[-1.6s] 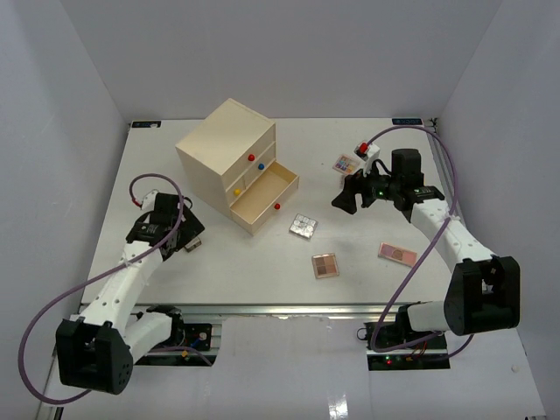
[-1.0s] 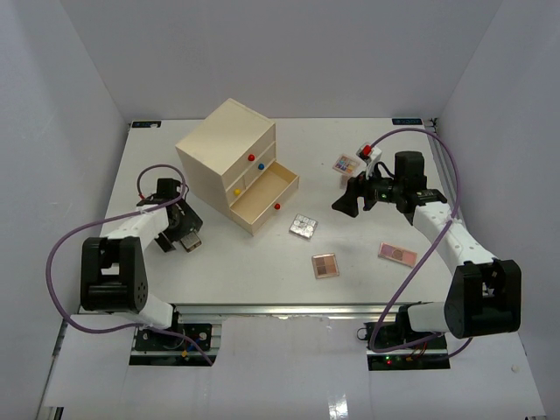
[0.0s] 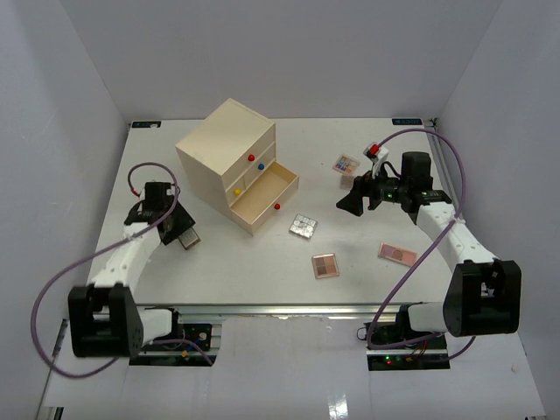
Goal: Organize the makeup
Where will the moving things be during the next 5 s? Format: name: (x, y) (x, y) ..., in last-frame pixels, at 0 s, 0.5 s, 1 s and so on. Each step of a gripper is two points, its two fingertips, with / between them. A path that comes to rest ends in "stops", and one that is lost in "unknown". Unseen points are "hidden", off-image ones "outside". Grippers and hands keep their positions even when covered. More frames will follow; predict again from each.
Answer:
dark-rimmed beige rectangular palette: (183, 233) (219, 193) (281, 179) hidden hidden hidden (265, 199) stops
pink blush palette: (397, 255) (397, 255) (397, 255) (397, 255) (397, 255) (397, 255) (397, 255) (397, 255) (397, 256) (397, 256) (388, 242)
robot's left gripper: (176, 234)/(190, 224) (196, 190)/(211, 191) (272, 178)/(288, 187) (261, 180)/(275, 190) (255, 180)/(271, 193) (264, 178)/(287, 194) (260, 198)/(283, 216) (257, 198)/(280, 216) stops
robot's right gripper: (337, 204)/(350, 192) (338, 210)/(349, 196) (344, 208)/(356, 195) (344, 209)/(355, 196) (344, 209)/(355, 196) (354, 206)/(370, 195) (380, 238)/(394, 217) (393, 267)/(399, 243) (391, 264)/(395, 240) (390, 266)/(396, 241) (387, 262)/(391, 250)

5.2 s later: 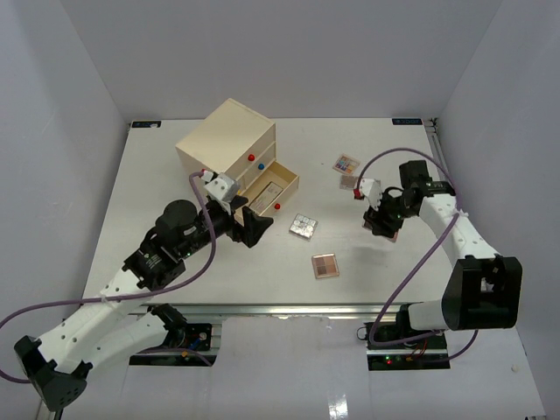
pink blush palette: (381, 230) (296, 186) hidden hidden (264, 199) stops
robot's left gripper: (249, 199)/(272, 218) (226, 209)/(249, 226) (193, 220)/(218, 231) (205, 225)/(229, 234) (261, 237)/(281, 248) (306, 256)/(326, 277) (317, 253)/(324, 280) (326, 250)/(331, 276) (323, 247)/(330, 273) (322, 244)/(328, 270) (325, 248)/(328, 270)
robot's right gripper: (372, 233)/(377, 220) (282, 192)/(285, 178) (258, 200)/(255, 185) (268, 200)/(263, 173) (337, 211)/(349, 186) (360, 224)/(372, 208) (363, 223)/(375, 206) stops

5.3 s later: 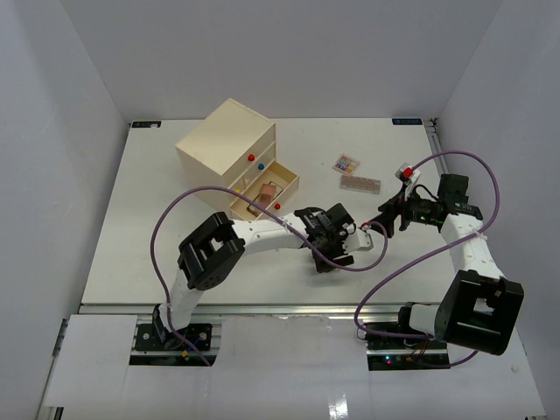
clear palette with silver pans: hidden hidden (304, 227) (304, 227) (304, 227) (304, 227) (304, 227) (304, 227) (304, 227) (304, 225) (304, 215)
robot's left gripper: (324, 249)/(328, 270) (304, 254)/(312, 275) (283, 184)/(300, 201) (256, 169)/(273, 181) (257, 175)/(275, 187) (259, 170)/(283, 183) (267, 188)/(292, 204) (218, 211)/(245, 226) (197, 219)/(226, 229) stops
robot's right gripper: (365, 224)/(377, 209) (364, 224)/(376, 209) (364, 225)/(375, 209) (363, 226)/(374, 210) (363, 227)/(374, 210) (363, 227)/(374, 211) (335, 237)/(346, 217) (297, 234)/(311, 214) (295, 234)/(309, 214) (297, 233)/(307, 216) (299, 228)/(307, 211)

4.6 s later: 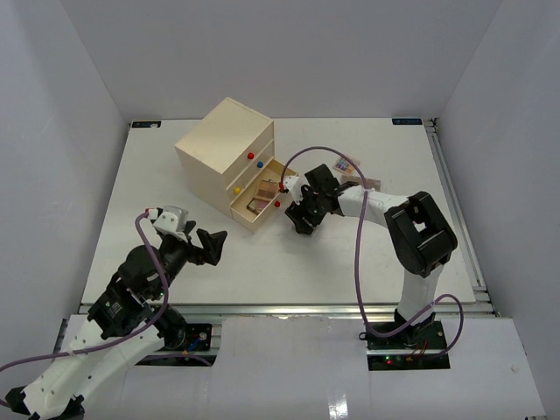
clear palette with silver pans: (304, 225) (304, 213) hidden hidden hidden hidden hidden hidden hidden (245, 206) (245, 206)
robot's left gripper: (196, 221)/(226, 230) (197, 221)/(226, 230) (195, 221)/(225, 229) (195, 220)/(225, 228) (195, 220)/(225, 228) (195, 220)/(225, 228) (197, 221)/(226, 230) (251, 235)/(272, 251) (259, 221)/(277, 244) (248, 219)/(268, 240) (245, 217)/(266, 238)
robot's right gripper: (298, 231)/(307, 216) (293, 214)/(299, 195) (262, 203)/(257, 182) (262, 200)/(256, 181) (259, 203)/(252, 184) (261, 206)/(252, 184) (265, 208)/(258, 183) (325, 198)/(338, 171) (344, 204)/(358, 186) (354, 197)/(367, 180) (365, 192)/(378, 174)

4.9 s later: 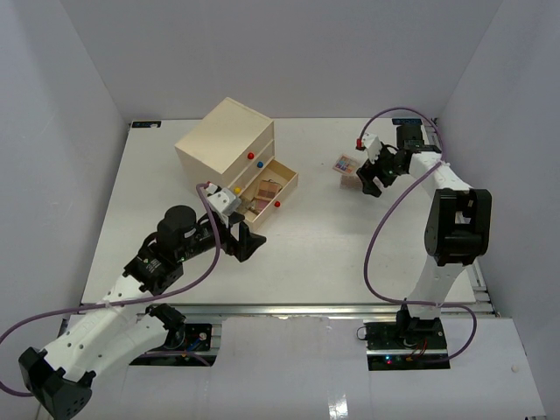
long nude eyeshadow palette: (361, 184) (361, 184) (361, 184) (361, 184) (361, 188) hidden hidden hidden (253, 191) hidden hidden
robot's left gripper: (246, 217)/(266, 238) (242, 215)/(263, 234) (239, 213)/(260, 231) (239, 213)/(260, 231) (236, 213)/(258, 231) (232, 210)/(254, 228) (200, 200)/(229, 213) (192, 198)/(223, 208) (202, 200)/(231, 213) (266, 205)/(286, 221) (338, 173)/(360, 187)
robot's right gripper: (363, 192)/(376, 174) (373, 188)/(385, 172) (364, 193)/(371, 175) (355, 198)/(359, 179) (356, 196)/(358, 184) (342, 206)/(345, 191) (284, 197)/(280, 180) (273, 194)/(262, 173) (274, 184)/(274, 157) (344, 159)/(368, 151) (380, 164)/(403, 170)

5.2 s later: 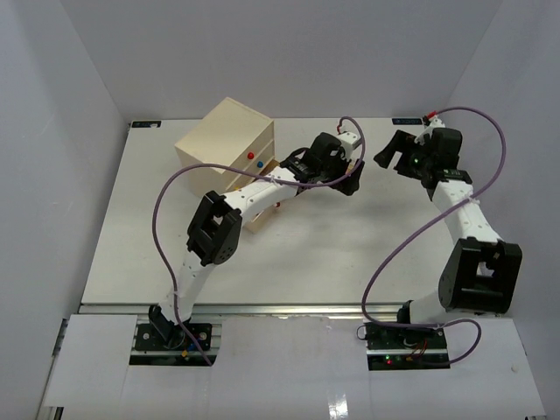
robot's left gripper: (337, 174)/(358, 187) (284, 180)/(308, 198) (218, 211)/(246, 226) (215, 212)/(244, 226) (212, 212)/(241, 225) stops
robot's right gripper: (375, 157)/(397, 165) (338, 150)/(361, 155) (337, 151)/(360, 156) (334, 160)/(356, 168) (335, 162)/(357, 171) (335, 163)/(356, 172) (334, 164)/(356, 171) (338, 166)/(356, 171) (347, 167)/(363, 172) (350, 169)/(372, 173) (336, 157)/(359, 160)

